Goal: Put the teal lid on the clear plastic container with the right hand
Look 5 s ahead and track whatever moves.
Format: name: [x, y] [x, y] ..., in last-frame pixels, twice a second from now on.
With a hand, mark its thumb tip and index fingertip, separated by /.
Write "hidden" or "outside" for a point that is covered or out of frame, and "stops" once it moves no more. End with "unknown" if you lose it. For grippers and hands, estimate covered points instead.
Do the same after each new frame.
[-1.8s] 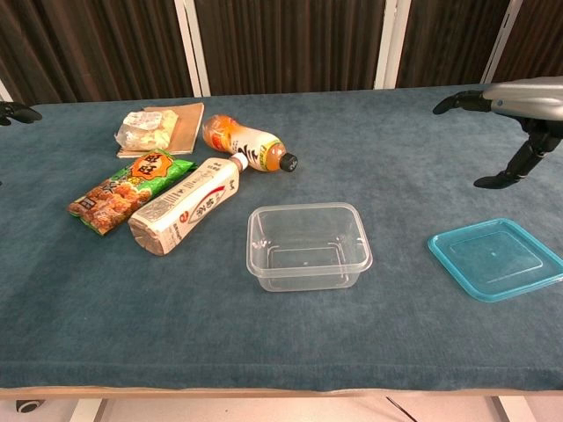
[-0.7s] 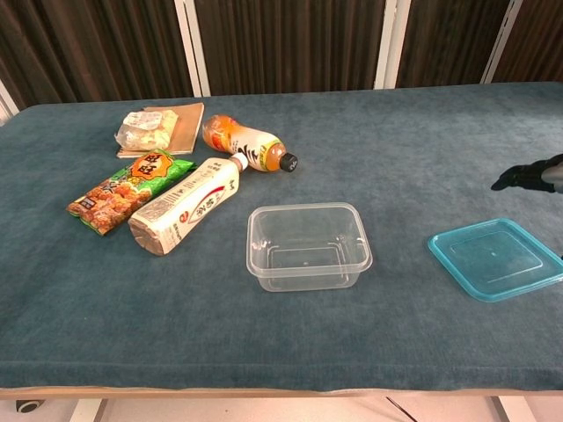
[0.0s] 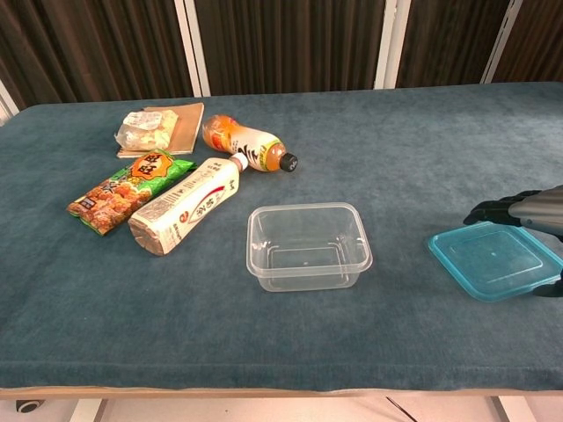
teal plastic lid: [498, 259] [495, 258] [493, 256] [492, 243] [485, 220] [439, 181] [366, 188] [326, 210] [323, 218] [313, 222] [307, 228]
right robot hand: [534, 291]/[465, 222] [529, 290]/[462, 222] [524, 291]/[460, 220] [521, 278]/[460, 207] [510, 259]/[455, 185] [452, 227]/[413, 146] [375, 233]/[350, 152] [333, 255]/[314, 172] [329, 264]/[312, 181] [318, 267]/[302, 184] [312, 273]/[297, 190]

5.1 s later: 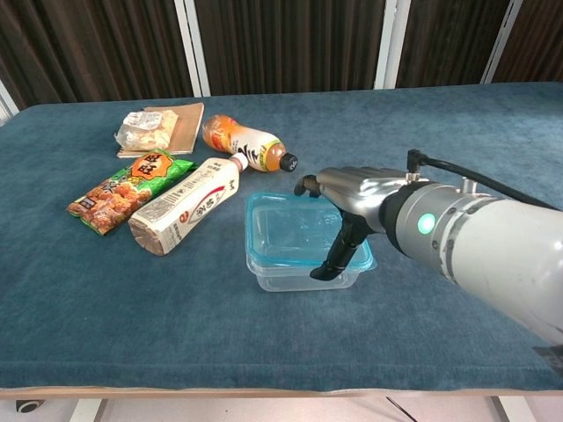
teal plastic lid: [307, 229] [317, 227] [318, 219] [318, 214] [318, 216] [312, 221] [311, 226] stops
right robot hand: [312, 274]/[296, 193] [322, 271]/[305, 191] [323, 262]/[307, 183] [323, 256]/[308, 178] [323, 257]/[307, 181] [318, 260]/[300, 190] [318, 261]/[303, 215] [325, 262]/[308, 221] [344, 268]/[314, 209] [371, 274]/[343, 228] [384, 280]/[349, 234]

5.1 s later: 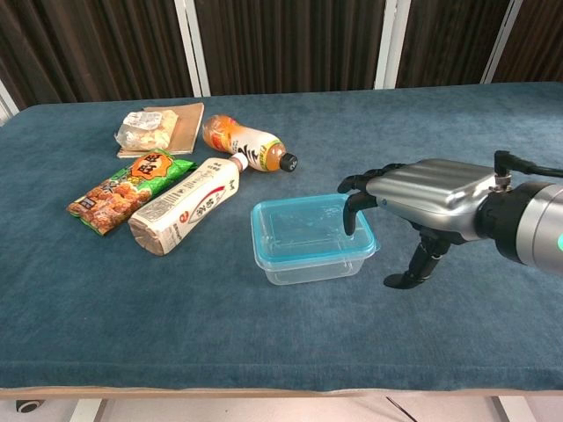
right robot hand: [385, 281]/[349, 234] [386, 283]/[346, 232] [361, 261]/[323, 202] [298, 227]/[278, 207] [296, 221]/[277, 209] [300, 221]/[280, 211] [300, 221]/[278, 213] [317, 256]/[289, 247] [318, 263]/[289, 251] [318, 266]/[288, 254] [318, 268]/[288, 256]

